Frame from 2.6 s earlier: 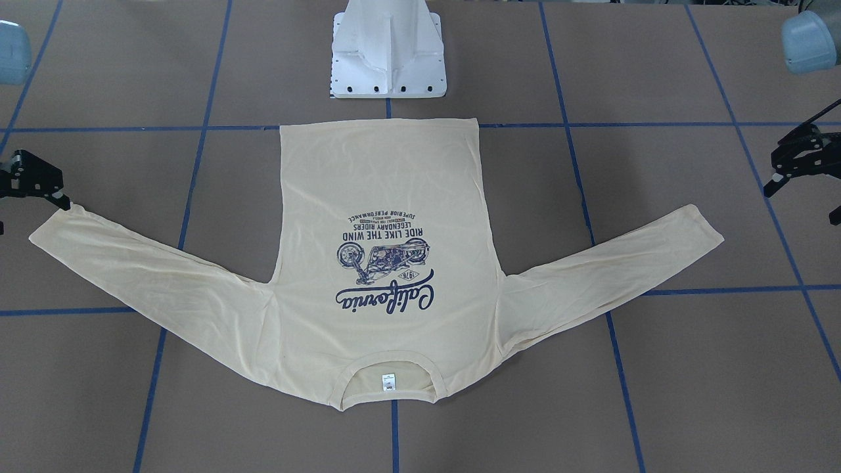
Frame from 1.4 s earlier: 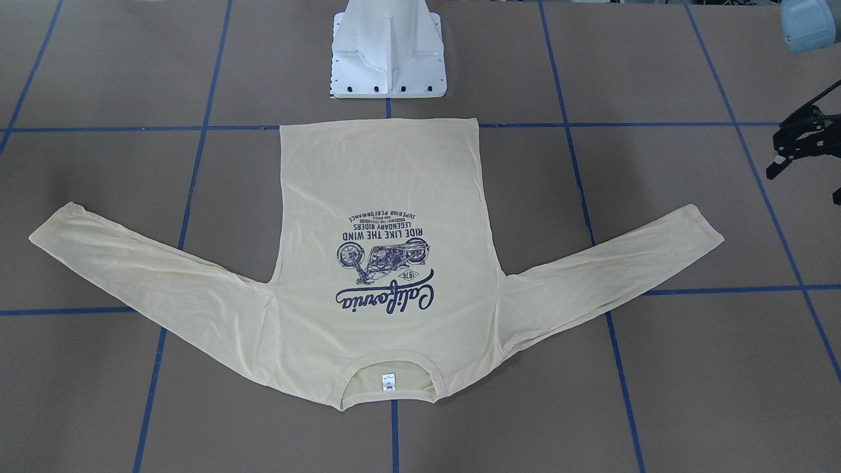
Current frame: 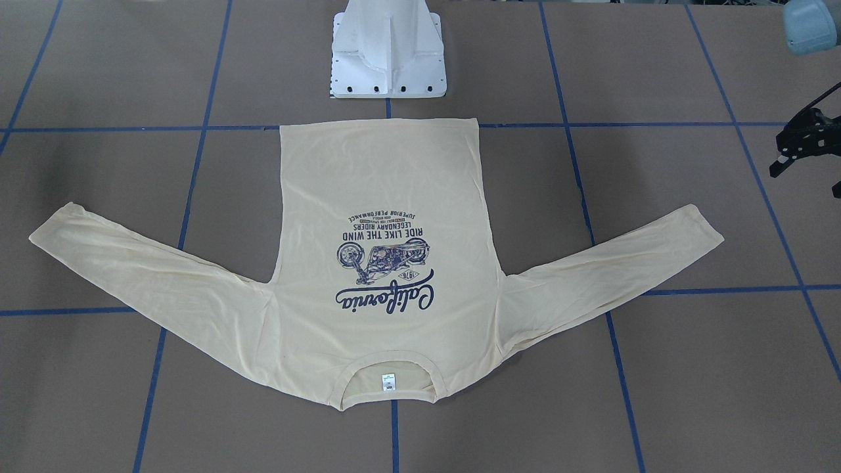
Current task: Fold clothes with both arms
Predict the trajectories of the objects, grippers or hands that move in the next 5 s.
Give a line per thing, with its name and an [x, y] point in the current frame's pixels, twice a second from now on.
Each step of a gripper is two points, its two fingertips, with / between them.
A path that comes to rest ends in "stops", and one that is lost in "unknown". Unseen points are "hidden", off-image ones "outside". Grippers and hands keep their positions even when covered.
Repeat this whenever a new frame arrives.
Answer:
cream long-sleeve printed shirt: [384, 267] [384, 267] [384, 267] [384, 267] [384, 267] [385, 267] [389, 268] [397, 269] [401, 269] stops
robot's left gripper: [832, 193]/[774, 174] [836, 199]/[777, 184] [834, 206]/[774, 188] [834, 205]/[774, 188] [835, 203]/[775, 186] [835, 203]/[775, 186] [834, 206]/[774, 187] [832, 202]/[772, 185] [827, 203]/[767, 185] [797, 217]/[741, 199] [783, 243]/[734, 229]
robot's right gripper: outside [34, 245]/outside [49, 242]/[10, 241] [48, 234]/[14, 232] [43, 236]/[29, 235] [55, 230]/[55, 230] [159, 259]/[159, 259] [322, 303]/[322, 303] [453, 295]/[453, 295] [530, 291]/[510, 291] [567, 270]/[505, 268]

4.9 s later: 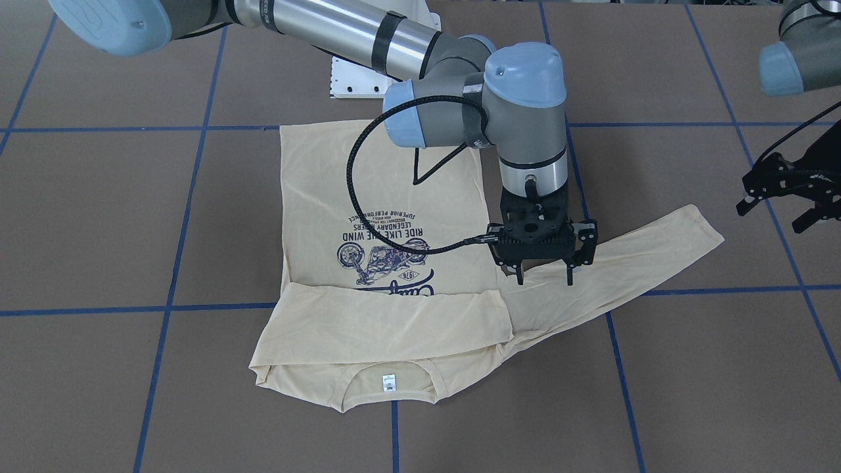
robot's left gripper: [789, 239]/[739, 225] [766, 244]/[722, 233] [735, 243]/[698, 235] [717, 237]/[685, 229] [722, 233]/[692, 225] [723, 234]/[693, 228] [716, 234]/[700, 231] [718, 235]/[718, 235] [647, 226]/[646, 226] [475, 248]/[475, 248] [356, 281]/[355, 281]
robot's right gripper: [577, 272]/[519, 271] [435, 286]/[379, 278] [289, 283]/[238, 274] [257, 262]/[208, 255] [252, 255]/[203, 249] [248, 249]/[199, 244] [245, 249]/[196, 244] [239, 244]/[190, 239] [202, 245]/[155, 239] [111, 262]/[57, 258] [29, 275]/outside

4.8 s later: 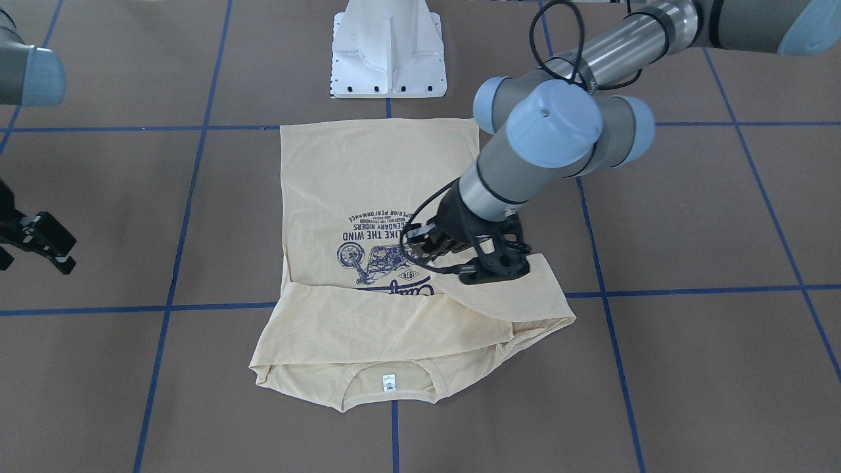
robot's left gripper: [403, 268]/[402, 268] [328, 290]/[327, 290] [297, 292]/[289, 293] [309, 280]/[263, 286] [399, 245]/[360, 244] [467, 222]/[431, 216] [477, 221]/[441, 215] [480, 223]/[445, 217] [482, 223]/[446, 217] [482, 223]/[446, 217] [488, 220]/[454, 217]
robot's right gripper: [53, 272]/outside [20, 276]/outside [4, 273]/outside [22, 265]/outside [191, 217]/[150, 206] [285, 144]/[255, 134] [293, 137]/[267, 126] [301, 132]/[274, 122] [299, 134]/[274, 124] [295, 134]/[281, 128] [291, 125]/[290, 124]

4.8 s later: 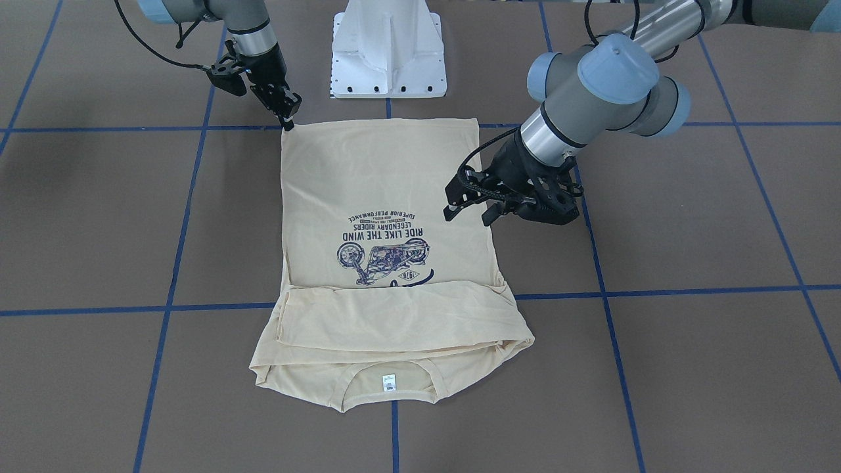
cream long-sleeve printed shirt: [388, 268] [388, 268] [388, 268] [388, 268] [388, 268] [388, 268] [388, 268] [387, 265] [387, 264] [389, 286] [392, 309]
robot's left gripper: [483, 223]/[448, 218] [489, 192]/[458, 192] [484, 137]/[457, 143] [487, 126]/[463, 134] [487, 123]/[467, 130] [483, 120]/[466, 125] [473, 121]/[473, 121] [463, 104]/[463, 104] [460, 108]/[460, 108] [487, 185]/[487, 185] [534, 296]/[534, 296]
robot's right gripper: [290, 130]/[289, 129] [292, 120]/[292, 120] [294, 120]/[293, 120] [294, 120]/[294, 120] [295, 120]/[294, 120] [295, 120]/[294, 119] [295, 120]/[294, 119] [293, 118]/[293, 118] [292, 118]/[292, 118] [272, 213]/[271, 212] [264, 339]/[263, 338]

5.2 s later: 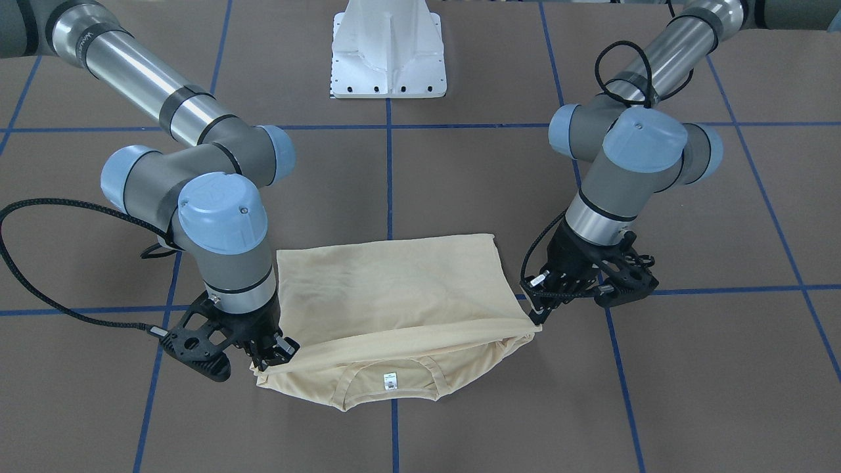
cream long-sleeve printed shirt: [393, 317] [392, 319] [392, 321] [392, 323] [392, 323] [392, 323] [391, 322] [389, 319] [386, 312] [367, 264] [348, 215]
robot's left gripper: [537, 319]/[536, 319] [529, 365]/[529, 365] [532, 377]/[531, 377] [532, 376]/[529, 377] [534, 364]/[521, 368] [542, 349]/[529, 351] [543, 342]/[530, 344] [544, 342]/[531, 344] [544, 341]/[531, 343] [518, 319]/[505, 320] [475, 269]/[460, 270]
robot's right gripper: [263, 363]/[262, 363] [264, 379]/[263, 379] [268, 390]/[267, 390] [291, 398]/[274, 391] [299, 363]/[263, 343] [291, 293]/[264, 274] [287, 279]/[263, 260] [291, 265]/[280, 257] [283, 224]/[283, 224] [300, 114]/[299, 113] [301, 64]/[287, 56]

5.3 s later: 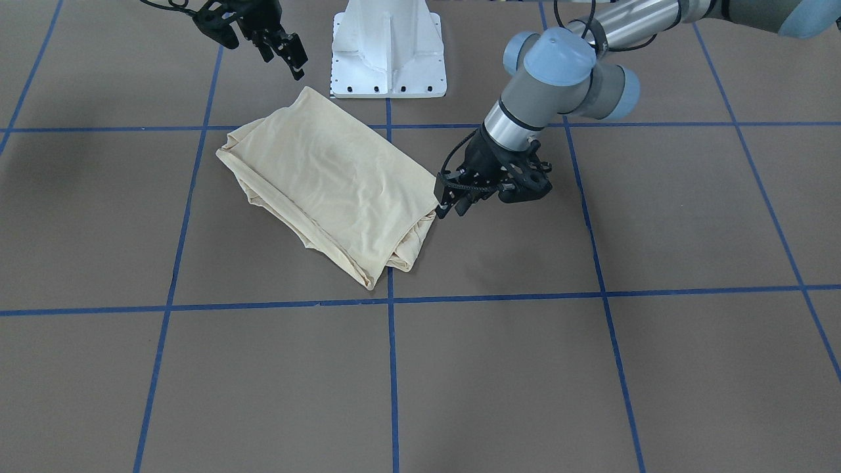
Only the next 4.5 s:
cream long-sleeve printed shirt: [336, 185] [336, 185] [336, 185] [336, 185] [350, 197] [364, 209] [403, 251] [415, 264] stops
robot's left gripper: [458, 215]/[440, 218] [463, 183]/[444, 188] [454, 179]/[436, 184] [448, 183]/[431, 188] [440, 188]/[437, 188] [454, 225]/[454, 225] [490, 326]/[490, 326] [534, 325]/[514, 329] [553, 295]/[533, 298] [557, 296]/[537, 300]
robot's right gripper: [298, 80]/[271, 64] [290, 142]/[262, 122] [289, 156]/[261, 135] [286, 161]/[258, 140] [285, 164]/[257, 142] [285, 166]/[257, 144] [308, 165]/[279, 144] [357, 150]/[331, 130] [379, 164]/[362, 140] [380, 174]/[365, 149]

